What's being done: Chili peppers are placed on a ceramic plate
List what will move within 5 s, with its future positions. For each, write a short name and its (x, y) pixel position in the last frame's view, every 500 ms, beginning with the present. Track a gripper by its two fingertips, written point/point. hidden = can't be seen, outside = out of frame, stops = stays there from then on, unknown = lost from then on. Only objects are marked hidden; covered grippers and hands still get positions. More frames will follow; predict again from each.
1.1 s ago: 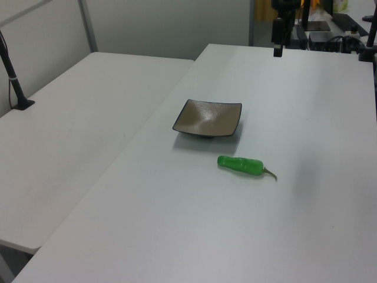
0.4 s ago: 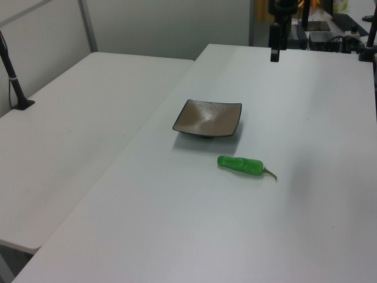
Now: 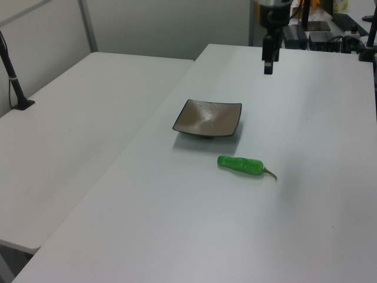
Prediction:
green chili pepper: (243, 166) (243, 166) (243, 166) (243, 166) (243, 166) (243, 166) (243, 165) (243, 160) (243, 142) (240, 111) (231, 85)
gripper: (274, 62)/(268, 74) (254, 87)/(249, 100) (242, 102)/(236, 116) (239, 120)/(233, 134) (239, 139)/(234, 155) (243, 157)/(238, 173) (244, 161)/(240, 177) (243, 167)/(241, 174) (244, 147)/(242, 153) (241, 111)/(239, 116) (232, 88)/(229, 93)

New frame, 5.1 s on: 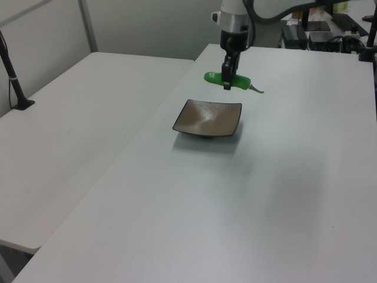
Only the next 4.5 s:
green chili pepper: (230, 81) (215, 81) (205, 96) (202, 107) (203, 113) (203, 117) stops
gripper: (229, 86)/(227, 90) (215, 85)/(212, 90) (204, 99)/(201, 104) (202, 112)/(198, 116) (202, 115)/(199, 120) (205, 112)/(198, 122) (213, 90)/(205, 100) (263, 48)/(257, 58) (289, 46)/(285, 57) (276, 55)/(271, 66)

